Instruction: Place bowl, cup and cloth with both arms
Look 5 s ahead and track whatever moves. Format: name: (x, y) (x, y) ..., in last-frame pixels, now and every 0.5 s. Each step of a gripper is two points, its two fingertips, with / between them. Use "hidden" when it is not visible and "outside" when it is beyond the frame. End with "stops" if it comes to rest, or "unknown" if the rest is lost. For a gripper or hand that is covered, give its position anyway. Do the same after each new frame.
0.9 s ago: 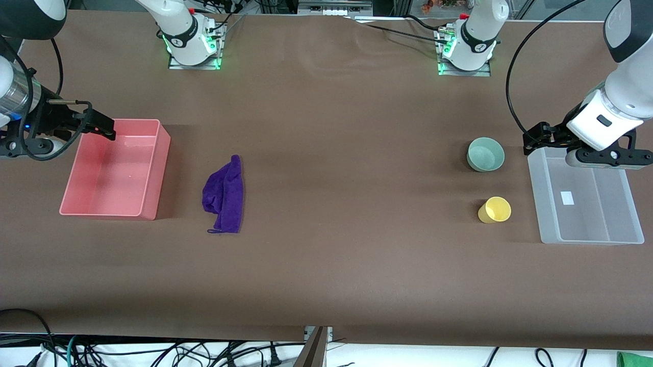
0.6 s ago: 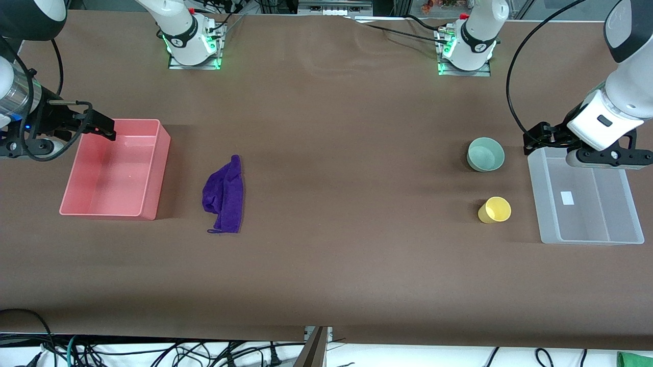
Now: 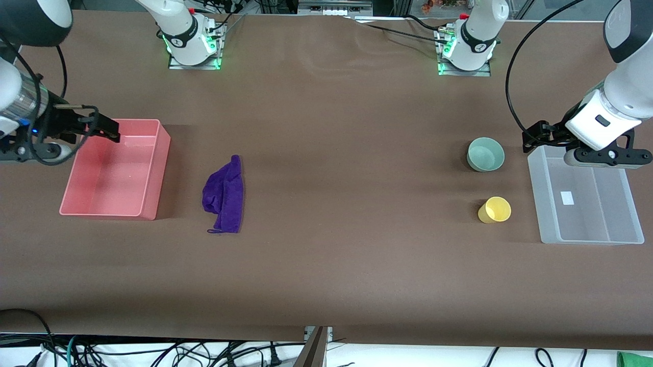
purple cloth: (225, 195) (225, 195) (225, 195) (225, 195) (225, 195) (190, 202) (123, 186) (113, 176) (127, 177) stops
green bowl: (486, 154) (486, 154) (486, 154) (486, 154) (486, 154) (485, 157) (532, 160) (566, 178) (571, 187) (570, 189) hidden
robot's left gripper: (526, 148)/(565, 150) (522, 139)/(560, 142) (516, 143)/(548, 155) (498, 159)/(521, 176) (484, 157)/(500, 171) (492, 167)/(494, 168) (545, 171)/(546, 171) (596, 186)/(596, 186) (586, 199)/(595, 206) (556, 197)/(586, 214) (501, 206)/(524, 212)
robot's right gripper: (77, 141)/(117, 139) (122, 172)/(157, 168) (179, 191)/(209, 189) (205, 200)/(231, 197) (219, 201)/(227, 200) (196, 199)/(199, 199) (113, 178)/(117, 177) (104, 169)/(107, 169) (99, 173)/(116, 172) (86, 168)/(123, 158) (70, 154)/(111, 143)

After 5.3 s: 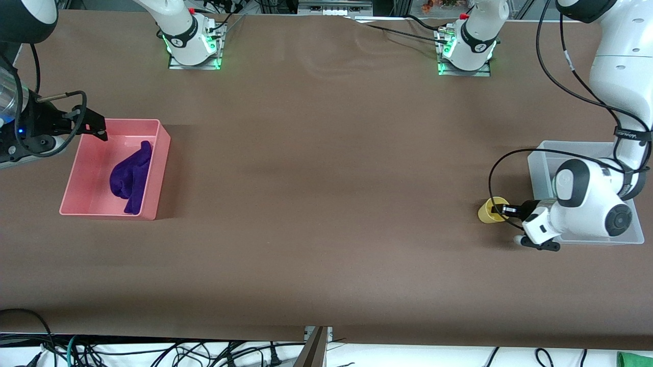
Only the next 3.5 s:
yellow cup: (495, 210) (534, 196) (574, 182) (584, 178) (576, 180) (569, 183) hidden hidden
robot's left gripper: (493, 208)/(507, 211) (512, 213)/(513, 214) (581, 185)/(582, 185) (586, 183)/(588, 183) (580, 178)/(587, 181) (569, 180)/(598, 196) (517, 174)/(552, 189) (530, 159)/(572, 167)

